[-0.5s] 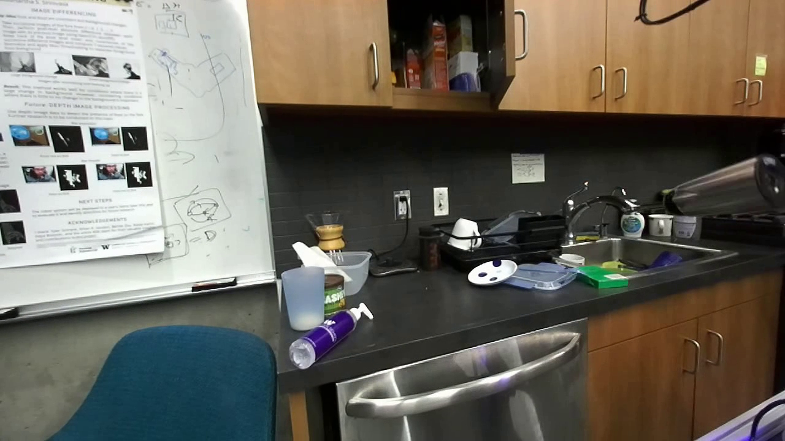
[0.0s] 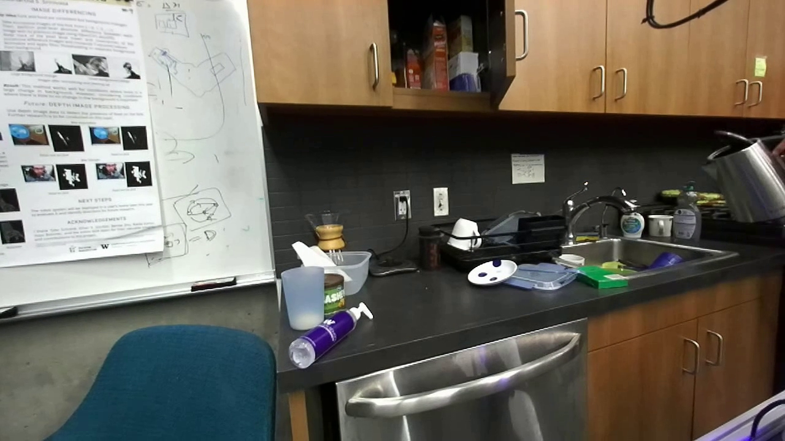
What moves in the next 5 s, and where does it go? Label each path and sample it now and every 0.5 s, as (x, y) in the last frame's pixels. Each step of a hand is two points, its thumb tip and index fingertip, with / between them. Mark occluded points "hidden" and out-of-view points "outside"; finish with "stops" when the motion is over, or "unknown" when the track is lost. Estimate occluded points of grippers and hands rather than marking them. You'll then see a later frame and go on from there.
stainless steel kettle: (751, 181) hidden hidden hidden hidden hidden hidden hidden (746, 196) (689, 206) (654, 209)
hand on the left: outside outside outside outside outside outside outside outside (649, 173)/(634, 174) (628, 183)/(617, 185) (616, 193)/(607, 194)
hand on the right: (774, 151)/(780, 162) outside outside outside outside outside outside outside (773, 163)/(775, 172) (699, 174)/(697, 188) (668, 183)/(664, 198)

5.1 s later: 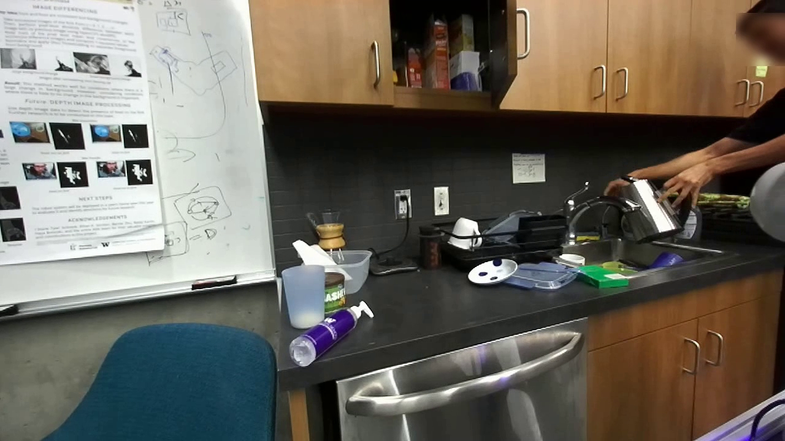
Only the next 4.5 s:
wooden cabinet door: (504, 50) (518, 49) (532, 47) (547, 47) stops

